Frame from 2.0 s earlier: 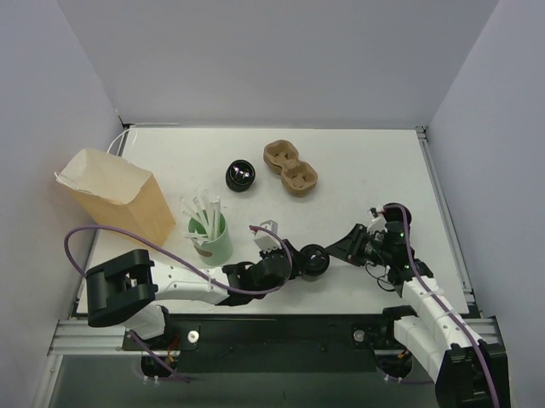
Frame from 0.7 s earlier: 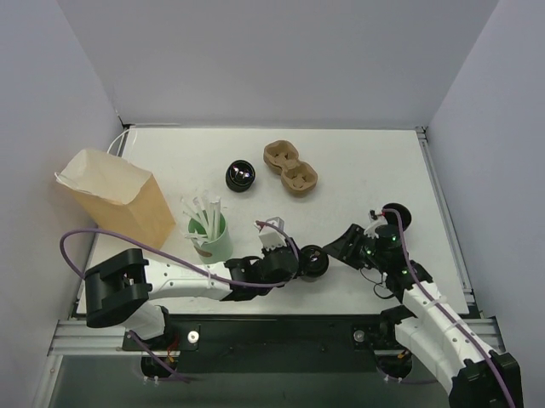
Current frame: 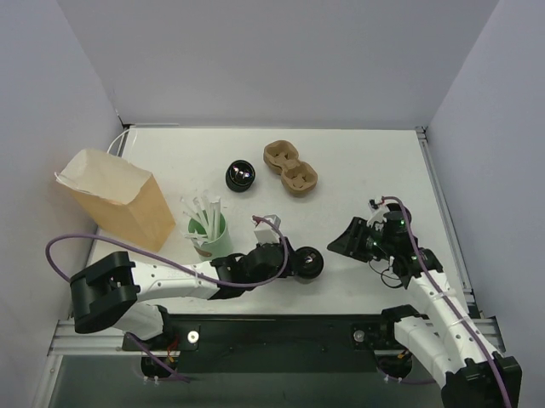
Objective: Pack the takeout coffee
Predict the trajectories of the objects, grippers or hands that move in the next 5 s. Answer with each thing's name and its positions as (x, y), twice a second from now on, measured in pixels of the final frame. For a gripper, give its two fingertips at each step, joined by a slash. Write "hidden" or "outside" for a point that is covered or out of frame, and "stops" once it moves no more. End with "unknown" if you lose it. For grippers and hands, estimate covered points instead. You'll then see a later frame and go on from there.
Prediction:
black lidded coffee cup: (307, 264) (307, 261) (317, 259) (319, 257) (318, 257) (316, 256) (319, 256) stops
robot's left gripper: (291, 260)/(302, 260) (293, 253)/(302, 256) (305, 250)/(313, 255) (307, 247)/(315, 252) (307, 245)/(314, 249) (302, 247)/(310, 250) (306, 248)/(315, 250) (307, 248)/(317, 249) (307, 249)/(316, 249) stops
robot's right gripper: (329, 247)/(336, 250) (327, 252)/(333, 254) (328, 247)/(332, 249) (331, 247)/(334, 249) (330, 247)/(331, 248) (325, 245)/(326, 246) (329, 232)/(335, 236) (333, 239)/(341, 245) (330, 246)/(334, 250) (325, 243)/(329, 245) (324, 243)/(332, 248)

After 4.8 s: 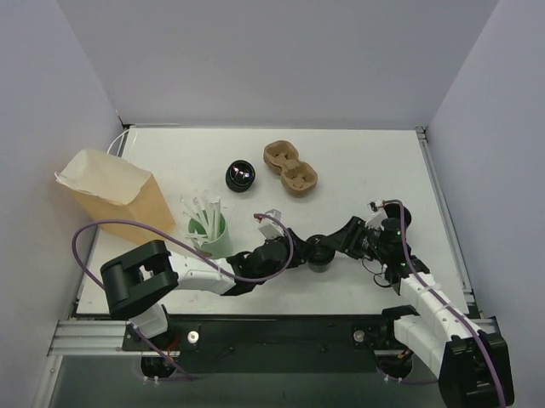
robot's left gripper: (303, 252)/(313, 250) (311, 255)/(322, 254) (313, 255)/(323, 254) (305, 254)/(317, 253) (284, 255)/(297, 259) (283, 257)/(294, 262) (284, 239)/(294, 243) (293, 238)/(301, 242) stops
robot's right gripper: (323, 242)/(329, 245) (330, 247)/(341, 255) (330, 255)/(340, 262) (324, 255)/(330, 260) (322, 252)/(328, 257) (316, 251)/(322, 254) stops

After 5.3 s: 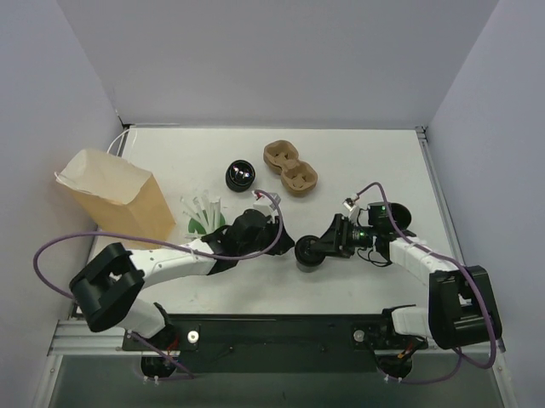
black lidded coffee cup: (309, 253) (306, 250) (303, 246) (302, 243) (302, 242) (303, 241) (305, 239) stops
robot's left gripper: (287, 241)/(294, 242) (274, 244)/(285, 247) (284, 252)/(295, 254) (283, 252)/(293, 253) (285, 242)/(295, 243) (287, 245)/(295, 245) (287, 241)/(294, 240) (279, 241)/(292, 240) (282, 237)/(296, 237) (284, 232)/(298, 233) (291, 226)/(305, 227)
robot's right gripper: (313, 250)/(318, 253) (312, 248)/(318, 252) (308, 244)/(314, 249) (306, 241)/(313, 246) (307, 240)/(312, 245) (307, 239)/(313, 244) (308, 237)/(314, 242) (310, 240)/(316, 245) (310, 236)/(316, 242) stops

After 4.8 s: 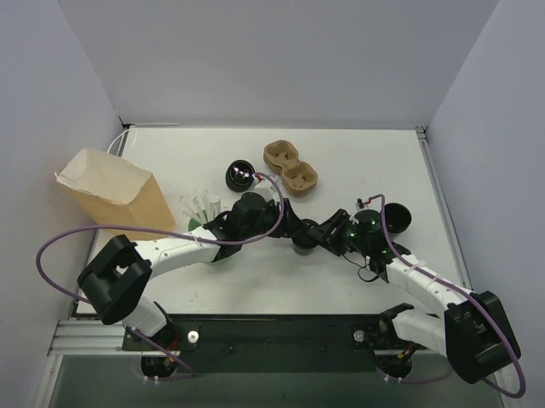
black lidded coffee cup: (306, 236) (306, 237) (308, 236) (311, 233) (313, 233) (312, 231) (312, 229) stops
robot's right gripper: (309, 235)/(315, 241) (309, 235)/(314, 241) (320, 221)/(329, 228) (328, 226)/(335, 231) (327, 226)/(332, 229) (327, 225)/(330, 227) (326, 223)/(329, 226) (325, 223)/(328, 226) (330, 220)/(335, 224) stops

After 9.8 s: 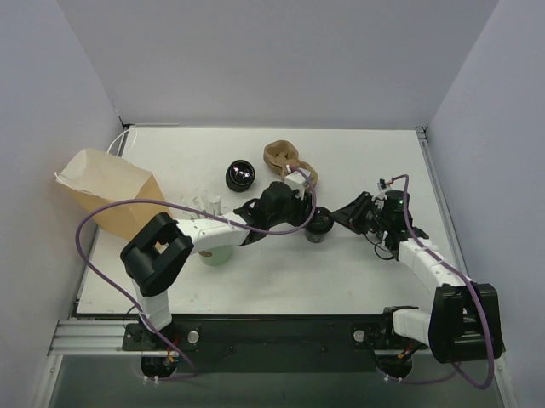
open black cup: (396, 218) (396, 218) (396, 218) (396, 218) (394, 219) (381, 223) (367, 224) (363, 218) (364, 213) (366, 204) (368, 197)

